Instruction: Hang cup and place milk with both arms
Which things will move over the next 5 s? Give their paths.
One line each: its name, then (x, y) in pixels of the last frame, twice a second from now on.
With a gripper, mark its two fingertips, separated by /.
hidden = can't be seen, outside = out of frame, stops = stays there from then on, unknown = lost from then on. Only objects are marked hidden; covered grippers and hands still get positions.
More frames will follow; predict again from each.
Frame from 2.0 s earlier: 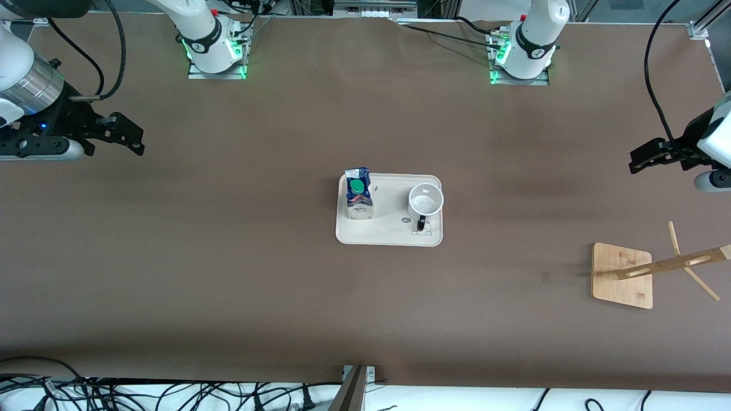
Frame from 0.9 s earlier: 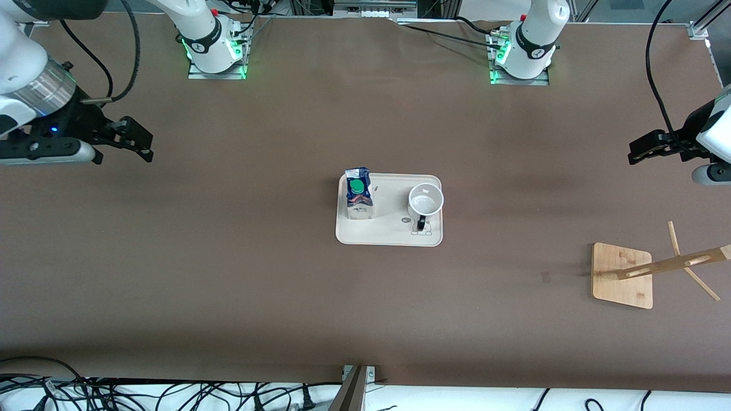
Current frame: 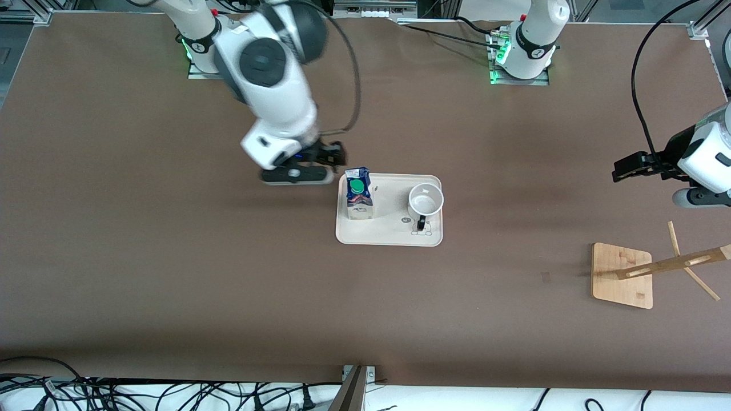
blue and white milk carton: (359, 194) (359, 194) (359, 194) (346, 196) (298, 199) (237, 204) (197, 206) stops
robot's left gripper: (615, 178)/(660, 176) (606, 185)/(648, 183) (591, 184)/(633, 183) (577, 178)/(617, 179) (563, 173)/(602, 180) (508, 191)/(544, 199) (473, 212)/(507, 219) (421, 208)/(453, 215) (401, 200)/(431, 207) (394, 194)/(423, 200) (402, 194)/(418, 197)
robot's right gripper: (296, 171)/(334, 170) (339, 179)/(374, 180) (342, 181)/(374, 182) (345, 186)/(360, 187) (275, 192)/(293, 192) (187, 205)/(204, 203) (181, 200)/(200, 197) (163, 201)/(198, 197) (117, 188)/(158, 182) (80, 164)/(127, 158) (69, 165)/(117, 161)

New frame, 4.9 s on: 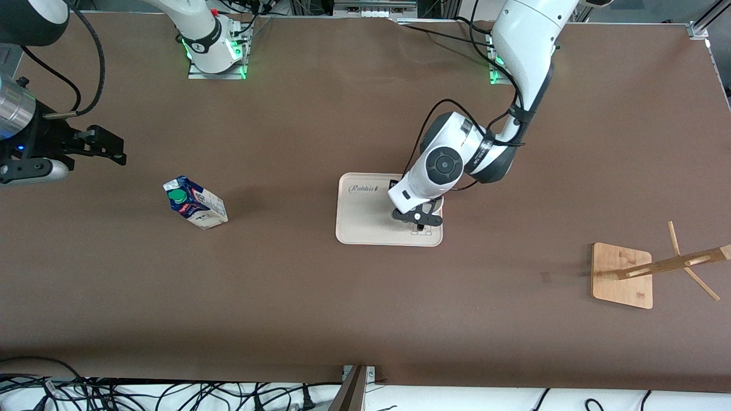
white smiley mug: (425, 203) (426, 200) (431, 193) (460, 190) (530, 213) (589, 230) (626, 241) (650, 250) (660, 249) (674, 240) (678, 274)
robot's left gripper: (398, 193)/(420, 197) (407, 194)/(410, 194) (410, 190)/(412, 190) (431, 177)/(434, 178) (516, 202)/(520, 203) (569, 220)/(572, 220) (621, 236)/(623, 236) (629, 248)/(632, 248) (643, 247)/(646, 246) (655, 236)/(658, 236) (668, 235)/(681, 234)

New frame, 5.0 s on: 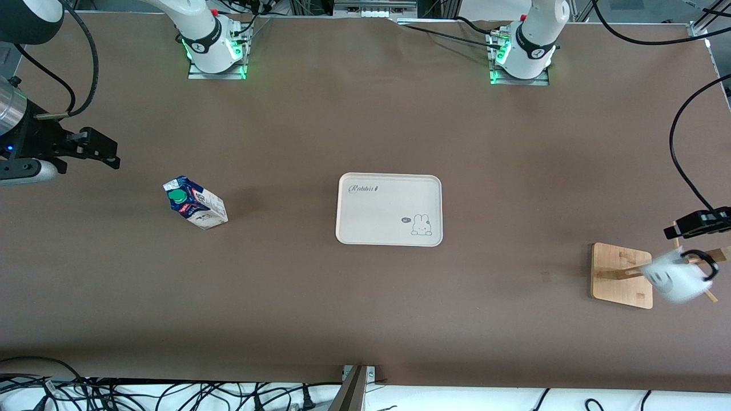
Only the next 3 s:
white smiley mug: (678, 276) (675, 273) (670, 262) stops
robot's left gripper: (667, 234)/(683, 234) (673, 185)/(711, 188) (605, 182)/(650, 185) (605, 168)/(649, 173) (607, 167)/(653, 176) (618, 158)/(665, 163) (628, 155)/(674, 159)

